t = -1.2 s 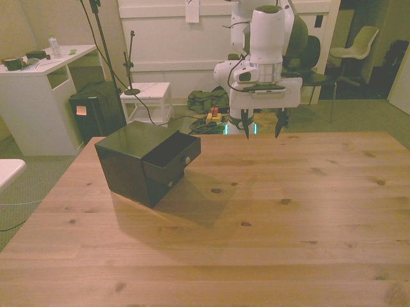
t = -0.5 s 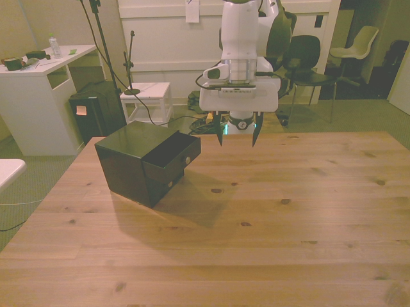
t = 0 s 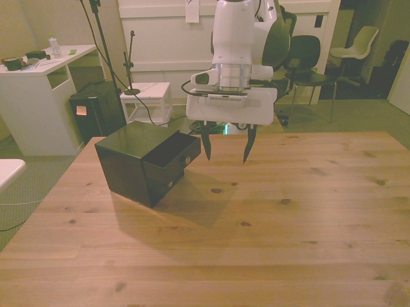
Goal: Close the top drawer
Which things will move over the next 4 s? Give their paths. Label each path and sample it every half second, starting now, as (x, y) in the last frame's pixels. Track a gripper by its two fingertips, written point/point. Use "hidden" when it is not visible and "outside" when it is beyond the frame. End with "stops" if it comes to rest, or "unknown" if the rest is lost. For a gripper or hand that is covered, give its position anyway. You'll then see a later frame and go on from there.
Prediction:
black drawer with round knob: (161, 153) (161, 153) (161, 153) (161, 153) (160, 153) (154, 150) (145, 147) (140, 146) (140, 146)
gripper: (211, 156)/(243, 159) (203, 154)/(233, 161) (203, 153)/(222, 158) (196, 152)/(204, 155) (196, 145)/(196, 145) (191, 140)/(191, 140) (182, 133)/(182, 133) (180, 133)/(180, 133) (187, 138)/(187, 138)

